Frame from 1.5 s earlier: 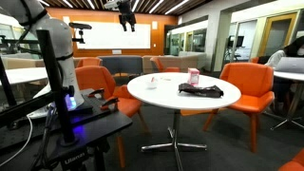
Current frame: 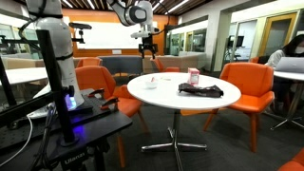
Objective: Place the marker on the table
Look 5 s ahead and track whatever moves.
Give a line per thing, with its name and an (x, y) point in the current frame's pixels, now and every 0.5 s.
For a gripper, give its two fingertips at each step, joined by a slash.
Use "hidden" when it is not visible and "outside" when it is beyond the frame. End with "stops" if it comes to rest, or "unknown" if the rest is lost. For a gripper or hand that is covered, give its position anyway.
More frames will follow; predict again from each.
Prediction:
red marker: (152, 82) (152, 82) (152, 82) (152, 82) (152, 82) (152, 82) (152, 80) (155, 78) (159, 77) (161, 82) (163, 87)
gripper: (154, 59)/(144, 59) (157, 71)/(146, 71) (158, 71)/(147, 72) (156, 76)/(146, 76) (155, 81)/(150, 81) (155, 82)/(151, 82) (154, 81)/(152, 80) (153, 71)/(151, 71) (162, 74)/(159, 74) (166, 89)/(164, 88) (169, 91)/(164, 90)

